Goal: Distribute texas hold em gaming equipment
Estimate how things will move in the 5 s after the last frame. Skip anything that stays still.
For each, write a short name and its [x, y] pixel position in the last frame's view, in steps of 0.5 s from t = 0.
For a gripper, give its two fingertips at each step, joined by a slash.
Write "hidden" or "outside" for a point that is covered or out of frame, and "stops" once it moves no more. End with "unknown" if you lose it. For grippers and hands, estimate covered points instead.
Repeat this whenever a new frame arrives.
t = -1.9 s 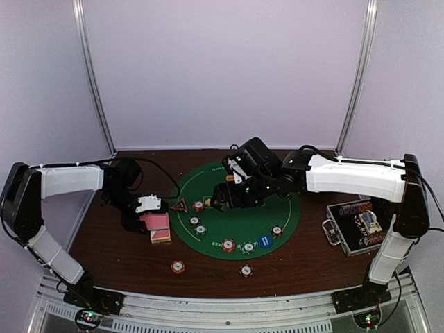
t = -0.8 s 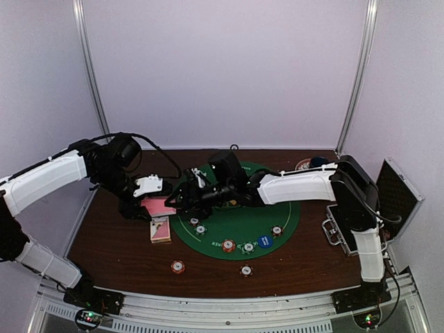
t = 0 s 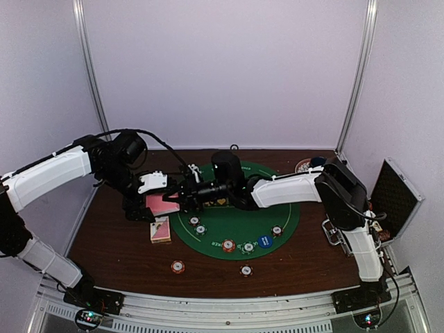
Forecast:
deck of red-backed cards: [162, 204] [161, 203] [164, 203] [163, 204] [163, 205] [163, 205] [163, 205] [163, 205] [161, 205] [155, 205] [151, 205]
red-backed playing card: [162, 203] [161, 202] [164, 201] [163, 203] [163, 203] [164, 203] [168, 203] [168, 203] [172, 198] [177, 184] [182, 176]
red-backed playing card: hidden hidden hidden hidden hidden hidden hidden hidden [161, 203] [155, 203] [151, 203]
robot's left gripper: [155, 196]/[154, 222] [161, 195]/[160, 221] [163, 200]/[162, 217] [161, 202]/[161, 219] [161, 202]/[161, 219] [161, 202]/[161, 220] [161, 202]/[161, 220] [160, 202]/[161, 219] [158, 202]/[159, 219] [149, 201]/[151, 217] [147, 203]/[149, 220]
robot's right gripper: [164, 200]/[165, 202] [164, 200]/[165, 203] [163, 199]/[165, 202] [164, 201]/[171, 211] [161, 201]/[170, 211] [164, 203]/[173, 211] [172, 202]/[180, 209] [175, 200]/[179, 203] [183, 200]/[183, 200] [199, 184]/[199, 184] [190, 183]/[190, 183]

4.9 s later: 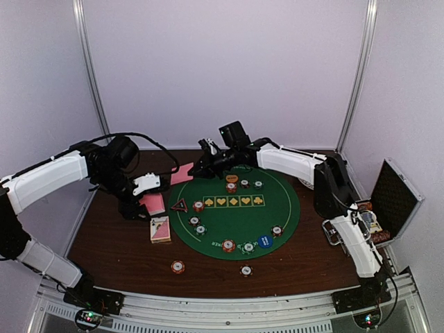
deck of red-backed cards: [151, 205] [151, 204] [152, 204] [152, 203] [155, 196] [156, 198] [159, 197] [162, 195] stops
red-backed playing card: [182, 173] [183, 181] [184, 189] [185, 194] [185, 194] [185, 194] [185, 194] [185, 194] hidden hidden hidden
red-backed playing card: [151, 203] [151, 203] [152, 202] [152, 202] [155, 195] [156, 196] [159, 196] [162, 194] stops
robot's left gripper: [147, 203]/[149, 219] [148, 204]/[150, 220] [148, 204]/[150, 220] [149, 202]/[151, 218] [151, 197]/[154, 213] [153, 198]/[155, 214] [156, 198]/[159, 213] stops
robot's right gripper: [190, 175]/[190, 175] [192, 194]/[193, 195] [191, 189]/[201, 194] [192, 172]/[205, 179] [175, 199]/[186, 209] [173, 196]/[183, 207] [164, 190]/[172, 202] [161, 194]/[168, 205] stops

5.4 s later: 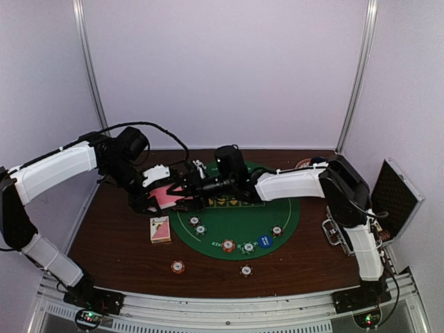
red-backed playing card: [166, 194] [168, 194] [171, 192] [188, 183] [208, 172] [226, 164] [228, 168] [230, 169] stops
robot's right gripper: [168, 192]/[175, 201] [172, 189]/[177, 197] [177, 194]/[177, 194] [210, 172]/[210, 172] [232, 158]/[232, 158] [230, 163]/[230, 163] [233, 167]/[235, 168] [235, 164]/[243, 171] [242, 158]/[256, 166] [201, 186]/[214, 195] [181, 190]/[191, 201]

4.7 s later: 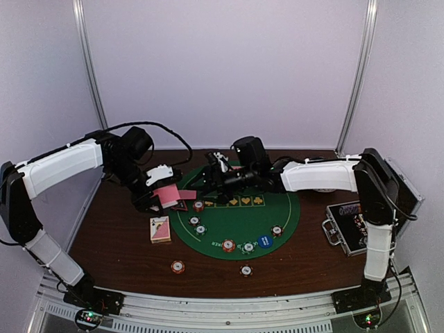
red-backed playing card: [166, 194] [167, 192] [169, 191] [170, 191] [171, 191] [172, 191] [177, 191] [191, 193] [215, 197] [241, 218] [249, 226]
robot's right gripper: [188, 187]/[199, 198] [177, 189]/[187, 201] [170, 190]/[178, 203] [167, 190]/[174, 202] [175, 191]/[180, 199] [177, 190]/[182, 197] [182, 191]/[184, 194] [187, 189]/[187, 189] [228, 194]/[228, 194] [252, 222]/[252, 222] [259, 221]/[261, 222]

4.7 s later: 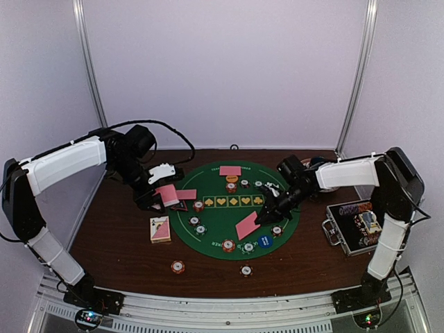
robot's right gripper: [256, 223]/[256, 223] [257, 218]/[262, 220] [256, 210]/[270, 212] [204, 185]/[216, 195] [181, 187]/[191, 199] [170, 188]/[180, 201] [163, 189]/[172, 202] [169, 191]/[175, 201] [175, 191]/[180, 198] [176, 192]/[184, 202] [168, 194]/[175, 204]

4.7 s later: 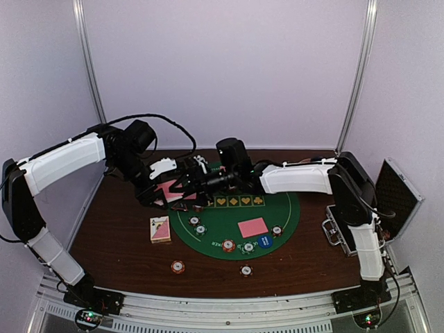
red-backed playing card: [169, 189] [170, 189] [170, 188] [171, 187] [171, 187] [176, 184] [190, 174] [189, 175] [182, 181] [183, 190] [184, 193]
robot's right gripper: [170, 191]/[177, 202] [170, 192]/[175, 201] [176, 190]/[180, 197] [182, 189]/[184, 192] [182, 189]/[182, 190] [188, 189]/[188, 189] [205, 176]/[205, 176] [199, 173]/[199, 173] [191, 182]/[191, 182] [192, 191]/[192, 192] [192, 192]/[197, 197]

